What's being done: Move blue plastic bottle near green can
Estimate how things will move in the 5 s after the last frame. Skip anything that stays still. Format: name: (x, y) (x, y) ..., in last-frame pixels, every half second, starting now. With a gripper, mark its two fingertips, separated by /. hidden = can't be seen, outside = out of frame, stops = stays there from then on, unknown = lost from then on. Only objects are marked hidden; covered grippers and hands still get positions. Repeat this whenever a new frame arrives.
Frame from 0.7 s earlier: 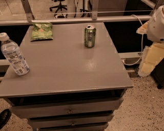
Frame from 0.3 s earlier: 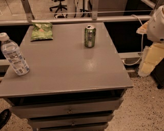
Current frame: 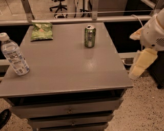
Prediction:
clear plastic water bottle with blue label: (15, 56) (15, 56) (15, 56) (15, 56) (15, 56) (15, 56) (15, 55) (16, 54) (17, 53) (31, 51) (58, 48)
robot gripper: (132, 76)/(131, 37) (103, 74)/(107, 38) (84, 73)/(90, 38) (65, 73)/(74, 39) (39, 72)/(52, 40) (21, 71)/(37, 39) (14, 67)/(29, 40) (12, 63)/(24, 43) (10, 59)/(18, 46) (24, 57)/(32, 44) (52, 55)/(60, 41)

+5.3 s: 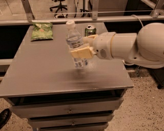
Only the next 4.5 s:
clear plastic water bottle with blue label: (77, 46) (85, 41) (94, 37) (104, 28) (107, 26) (106, 28) (105, 30) (104, 32) (104, 34) (104, 34)
robot gripper: (71, 53)/(78, 39) (79, 49)/(87, 35) (88, 44)/(96, 31) (98, 34)/(106, 24) (101, 32)/(109, 22) (100, 33)/(107, 24) (99, 34)/(106, 27) (99, 36)/(106, 29) (99, 37)/(106, 30) (98, 39)/(107, 31)

